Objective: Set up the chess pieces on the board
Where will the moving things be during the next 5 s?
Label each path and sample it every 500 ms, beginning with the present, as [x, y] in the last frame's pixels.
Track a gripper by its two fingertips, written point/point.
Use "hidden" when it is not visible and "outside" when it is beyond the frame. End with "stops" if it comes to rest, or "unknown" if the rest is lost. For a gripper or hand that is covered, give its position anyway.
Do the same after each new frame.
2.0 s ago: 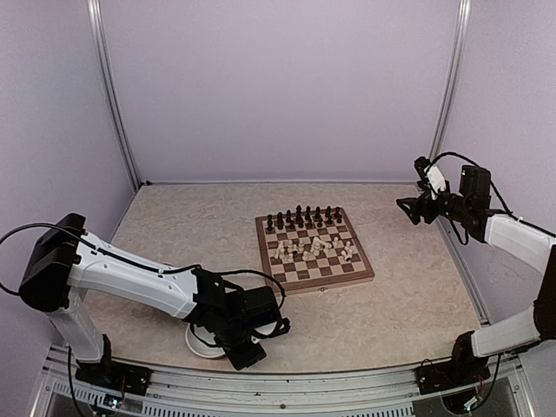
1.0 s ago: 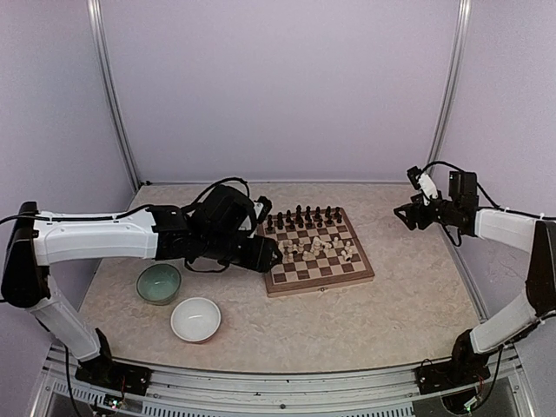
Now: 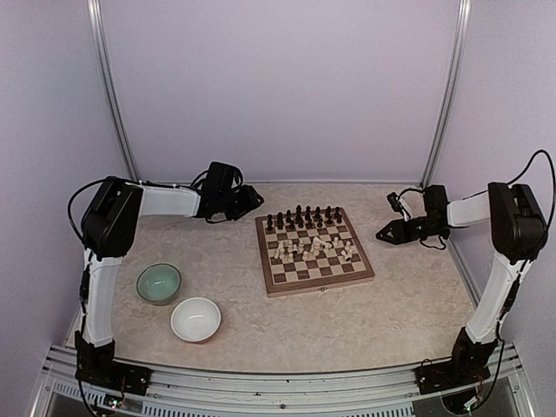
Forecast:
wooden chessboard: [314, 250] [314, 250] [314, 250] [312, 258] [306, 282] [303, 291] [302, 291] [296, 293] stops
tall white chess piece: [316, 248] [316, 248] [316, 248] [315, 256] [310, 280] [308, 289] [306, 290] [298, 292] stops
white chess bishop: [301, 248] [301, 248] [301, 248] [299, 255] [293, 280] [290, 289] [289, 289] [281, 290] stops
white chess bishop: [290, 248] [290, 248] [290, 248] [289, 255] [281, 281] [278, 291] [276, 291] [268, 291] stops
white chess pawn: [305, 256] [305, 256] [305, 256] [304, 264] [298, 290] [296, 300] [295, 300] [286, 301] stops
white chess pawn: [290, 257] [290, 257] [290, 257] [289, 265] [282, 293] [280, 303] [278, 303] [268, 304] stops
robot's left gripper: [250, 208]/[262, 201] [257, 209]/[267, 200] [263, 214]/[272, 206] [260, 220]/[269, 214] [267, 237]/[276, 232] [265, 229]/[274, 224] [242, 173]/[253, 168] [219, 181]/[231, 177] [197, 147]/[211, 143] [198, 150]/[213, 147] [201, 154]/[216, 152]
robot's right gripper: [378, 236]/[383, 235] [367, 242]/[372, 241] [360, 249]/[364, 247] [359, 254]/[362, 254] [355, 278]/[356, 277] [359, 281]/[361, 280] [372, 289]/[372, 289] [361, 312]/[361, 311] [350, 267]/[350, 259] [302, 285]/[300, 273] [301, 290]/[299, 280]

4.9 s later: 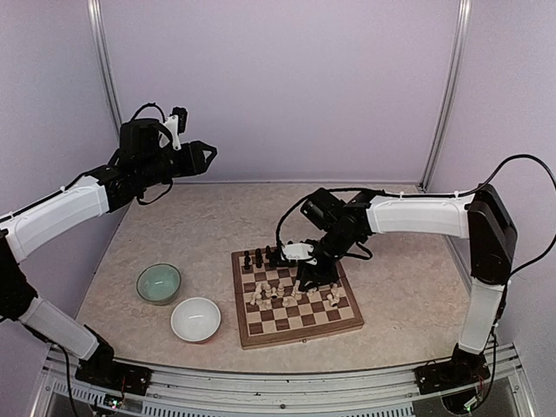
tall white chess piece: [298, 292] [298, 292] [298, 292] [297, 293] [296, 291] [295, 291] [297, 294] [306, 298] [311, 309] [311, 313] [309, 314]
robot's left gripper: [200, 154]/[215, 151] [205, 160]/[220, 158] [205, 163]/[220, 161] [205, 164]/[221, 162] [206, 164]/[221, 162] [207, 165]/[222, 163] [207, 165]/[222, 163] stops
robot's right gripper: [301, 290]/[299, 280] [297, 289]/[296, 284] [295, 296]/[294, 291] [298, 297]/[295, 288] [298, 295]/[296, 286] [296, 293]/[295, 288] [299, 295]/[298, 291] [308, 298]/[306, 294] [316, 310]/[315, 306] [313, 317]/[312, 313] [310, 316]/[309, 312]

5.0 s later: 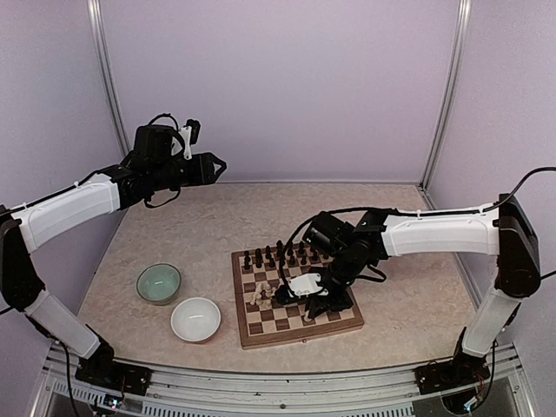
white chess bishop: hidden hidden [281, 290] [281, 290] [281, 290] [283, 287] [297, 275] [320, 303] [321, 311] [322, 315] [322, 315]
robot's right gripper: [310, 316]/[309, 312] [311, 320]/[308, 311] [298, 287]/[296, 275] [283, 286]/[283, 274] [282, 290]/[281, 283] [283, 287]/[283, 284] [310, 270]/[309, 267] [331, 301]/[330, 298] [322, 311]/[321, 307] [324, 314]/[323, 311] [324, 317]/[319, 303]

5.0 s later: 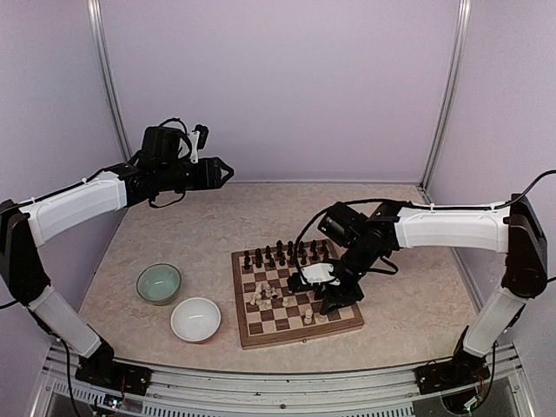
white chess bishop: [268, 291] [268, 291] [268, 291] [268, 291] [268, 279] [282, 294] [283, 320] stops
robot's right gripper: [322, 313]/[317, 299] [283, 287]/[282, 275] [272, 288]/[271, 276] [266, 287]/[266, 283] [268, 276]/[267, 273] [282, 291]/[282, 288] [282, 319]/[281, 316] [281, 317]/[280, 314] [282, 321]/[281, 318] stops

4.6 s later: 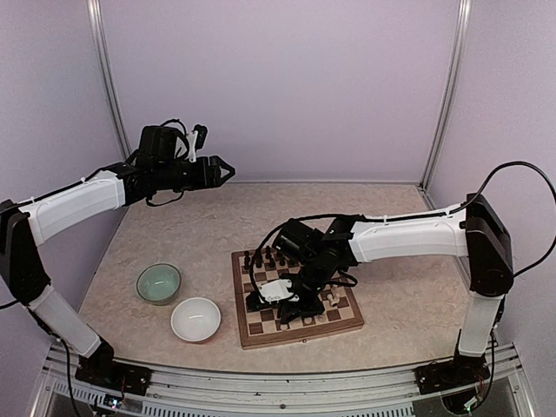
robot's left gripper: [215, 176]/[234, 172] [215, 176]/[234, 172] [215, 176]/[234, 172] [218, 176]/[237, 173] [265, 212]/[281, 218] [268, 279]/[282, 290] [273, 288]/[284, 298] [278, 286]/[291, 298] [285, 292]/[294, 300] [286, 296]/[293, 302] [283, 293]/[287, 295]
robot's right gripper: [282, 322]/[281, 318] [282, 322]/[280, 316] [282, 324]/[279, 314] [295, 296]/[291, 281] [366, 228]/[370, 217] [369, 229]/[375, 215] [367, 232]/[371, 218] stops

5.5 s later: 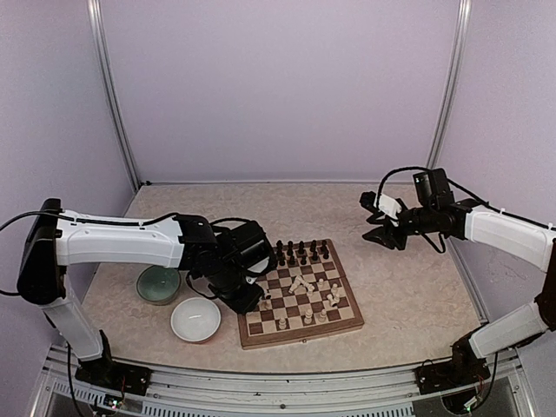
robot's left gripper: [249, 306]/[252, 308] [251, 309]/[254, 312] [251, 311]/[257, 315] [252, 299]/[264, 308] [260, 297]/[273, 306] [266, 300]/[276, 307] [270, 302]/[274, 305] [267, 304]/[271, 307] [267, 309]/[271, 312] [262, 302]/[275, 312] [256, 285]/[268, 293]

